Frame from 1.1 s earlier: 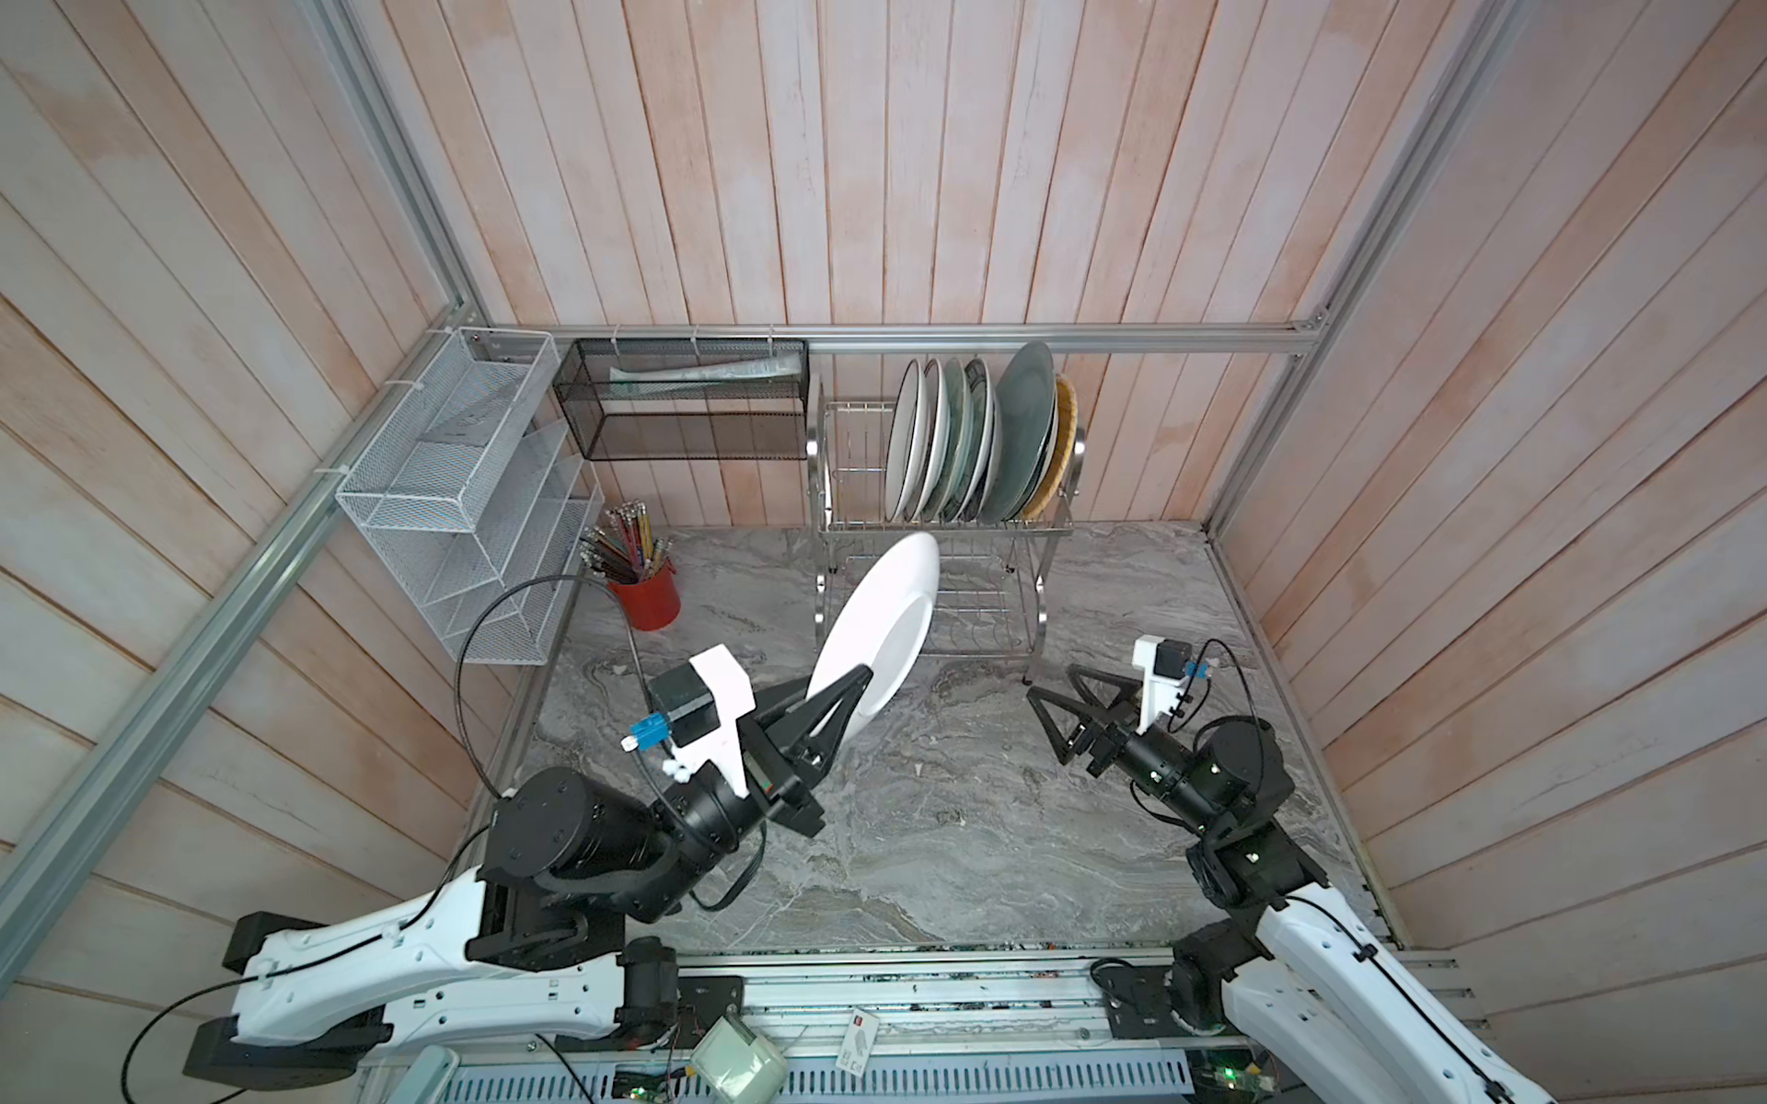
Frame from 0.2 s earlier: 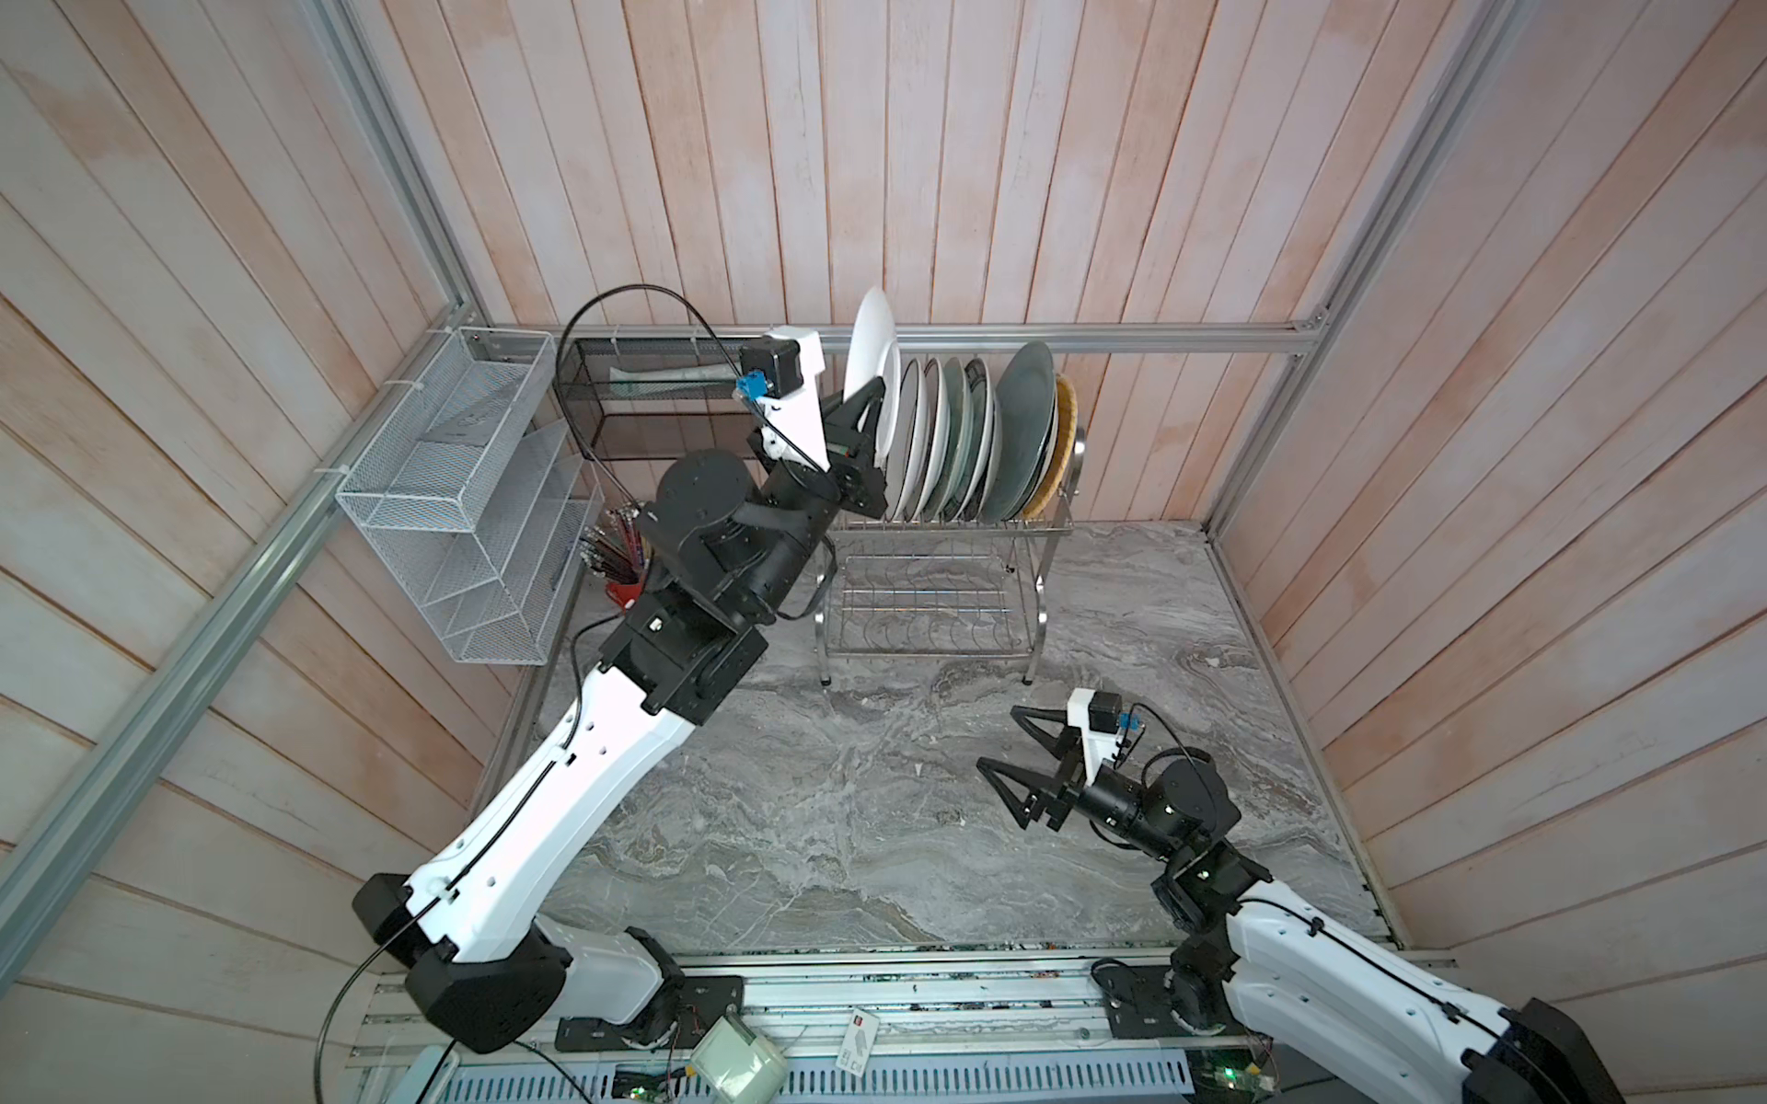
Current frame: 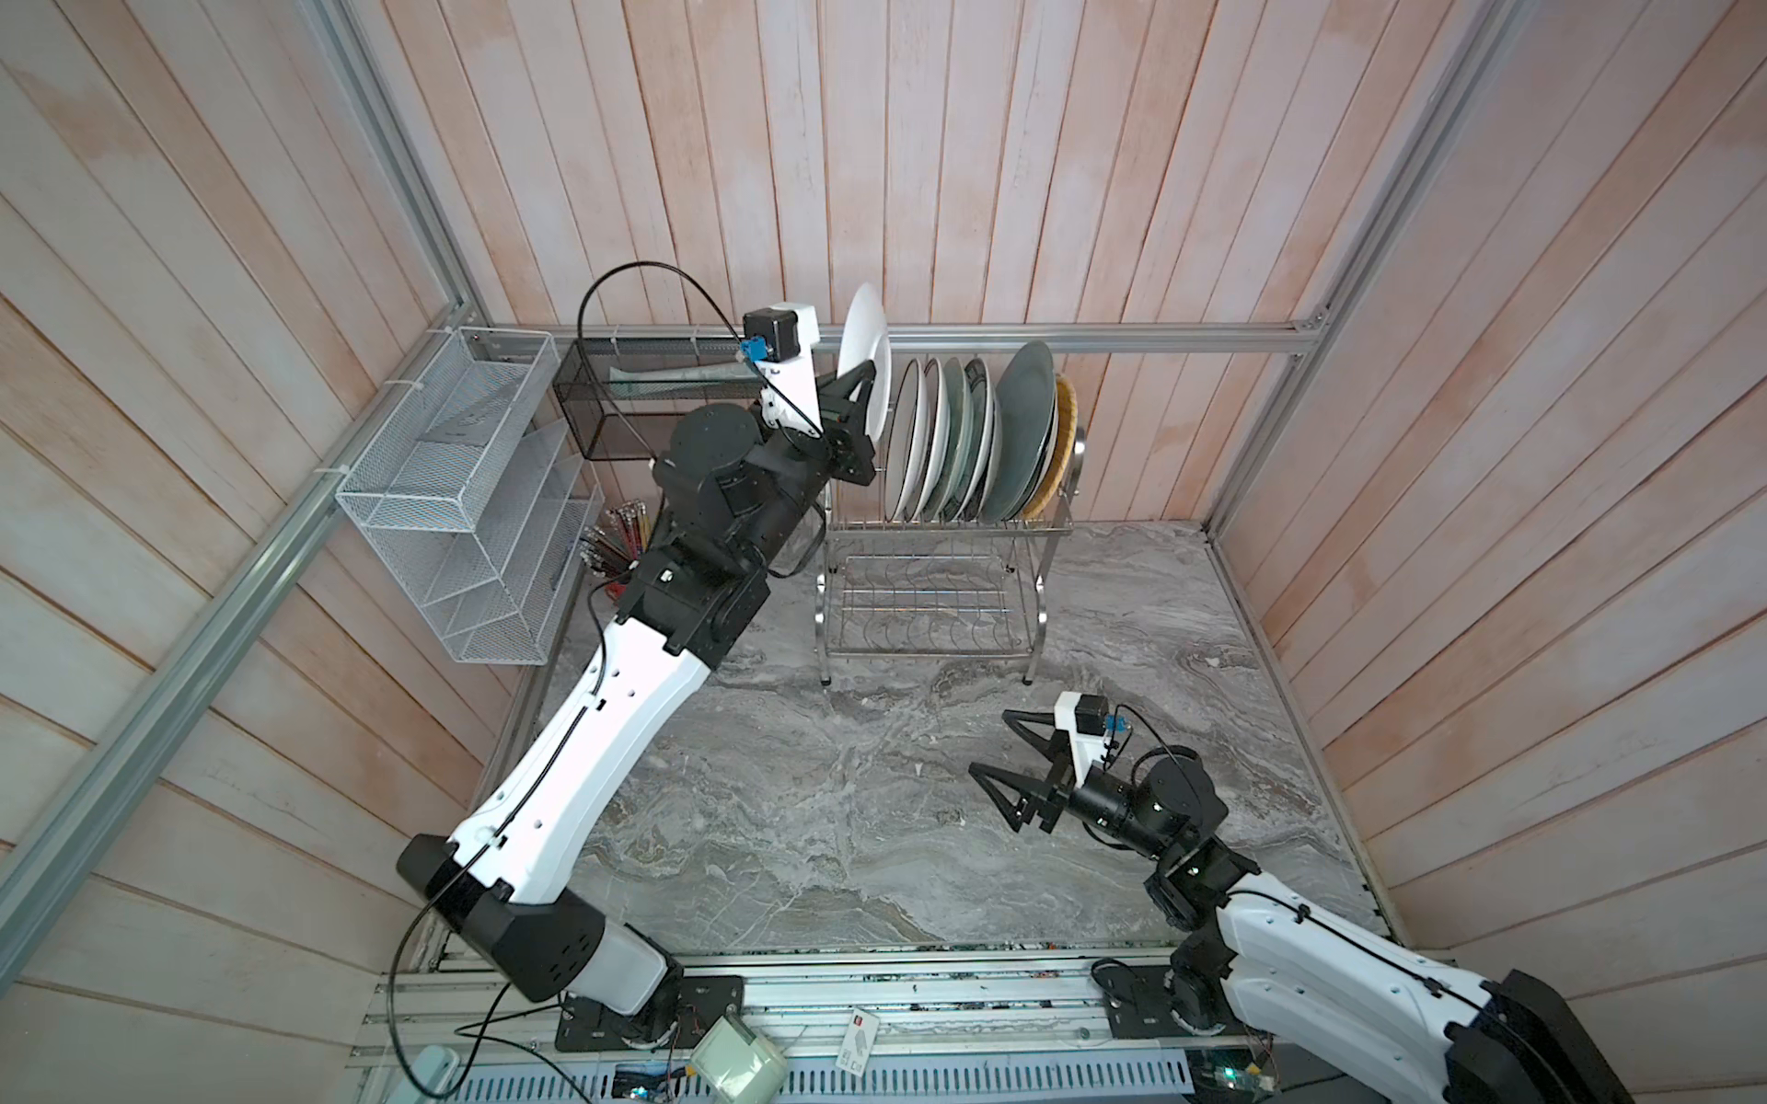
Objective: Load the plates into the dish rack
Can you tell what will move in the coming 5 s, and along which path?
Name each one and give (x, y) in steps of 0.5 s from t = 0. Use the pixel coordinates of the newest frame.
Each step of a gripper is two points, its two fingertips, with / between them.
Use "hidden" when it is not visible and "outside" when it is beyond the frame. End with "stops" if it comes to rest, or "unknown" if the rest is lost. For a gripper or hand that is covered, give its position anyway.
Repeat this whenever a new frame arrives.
white plate: (864, 370) (861, 391) (870, 420) (881, 433) (895, 439) stops
robot's left gripper: (867, 367)/(872, 368) (871, 363)/(876, 364) (877, 393)/(882, 393) (890, 413)/(895, 414) (901, 420)/(906, 420) (905, 424)/(910, 425) (885, 416)/(891, 417) (885, 425)/(891, 426) (882, 425)/(897, 426) (876, 400)/(896, 399) (806, 355)/(838, 353)

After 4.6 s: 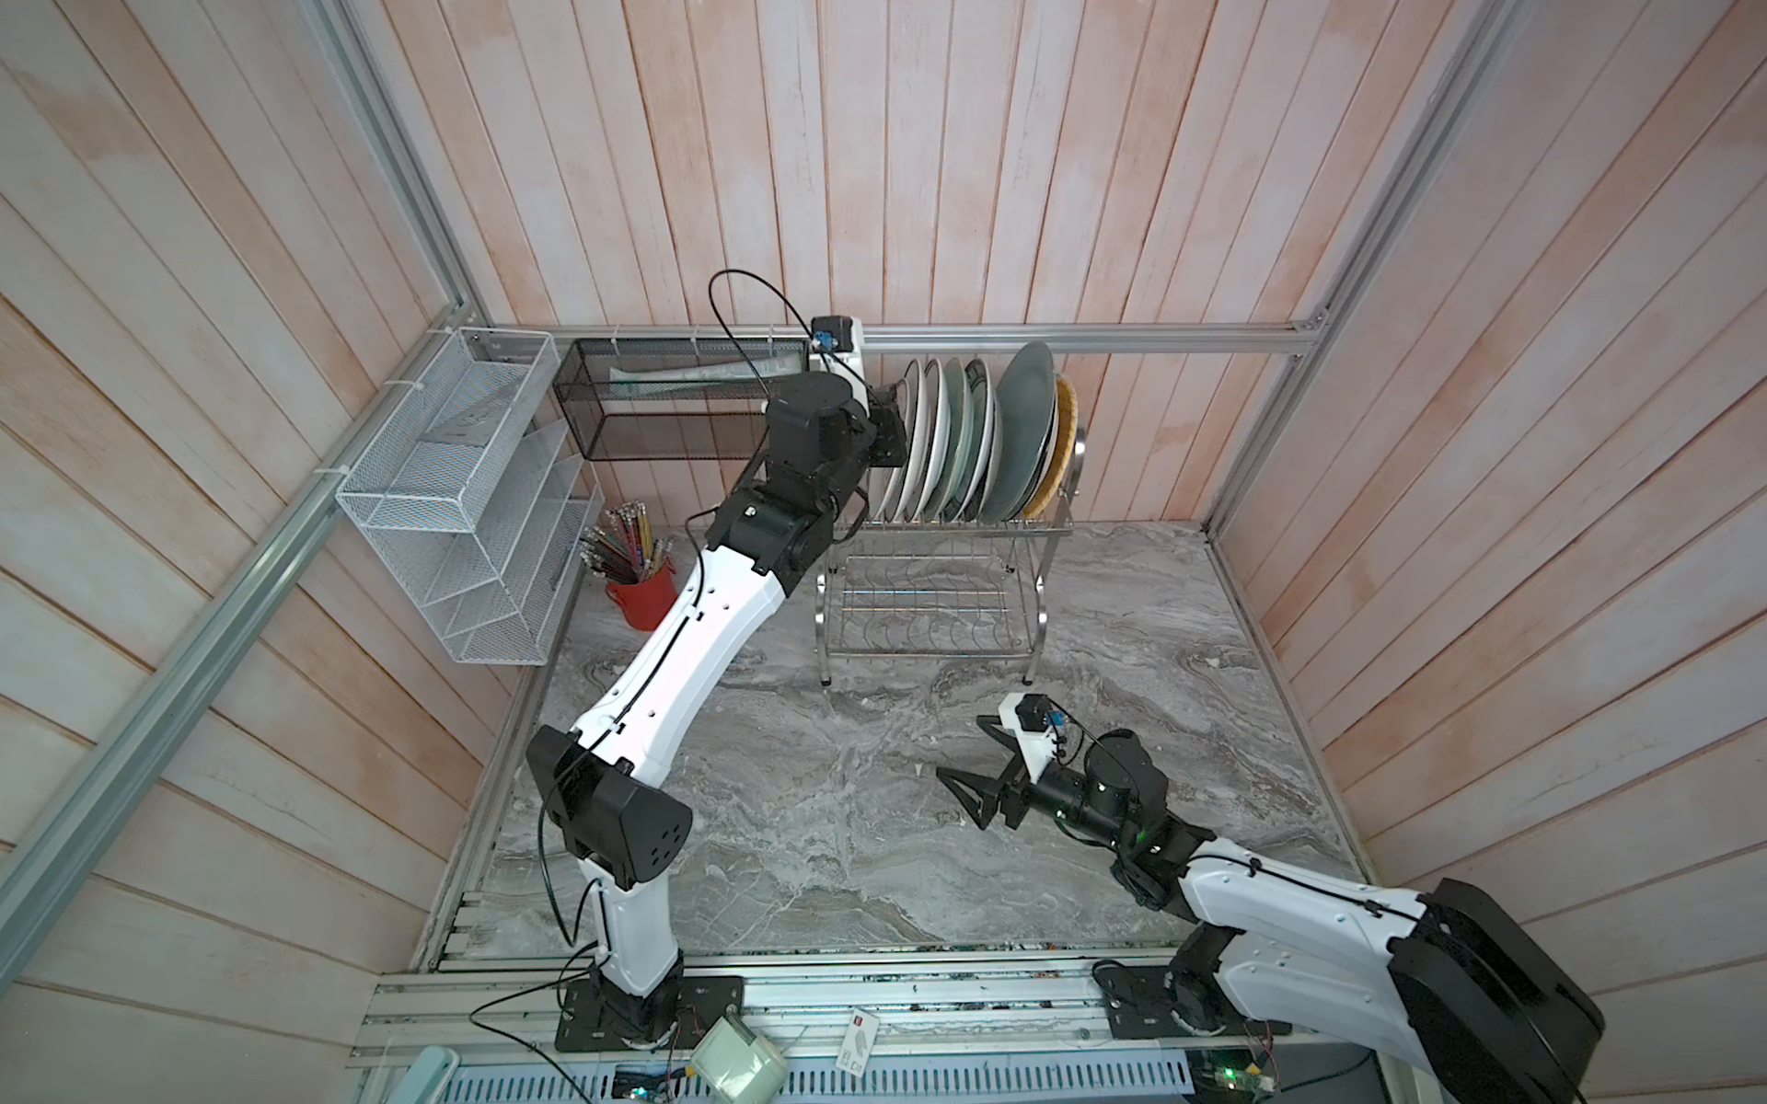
robot's left gripper: (871, 388)/(892, 387) (767, 403)/(838, 407) (721, 678)/(785, 694) (646, 713)/(719, 686) (604, 723)/(674, 691) (629, 699)/(700, 683) (627, 678)/(698, 664) stops
robot's right gripper: (938, 770)/(976, 722) (953, 749)/(997, 705) (1062, 659)/(1133, 645) (1175, 700)/(1248, 728) (1179, 693)/(1253, 720) (1170, 696)/(1244, 719) (1144, 686)/(1216, 699) (1134, 652)/(1204, 660) stops

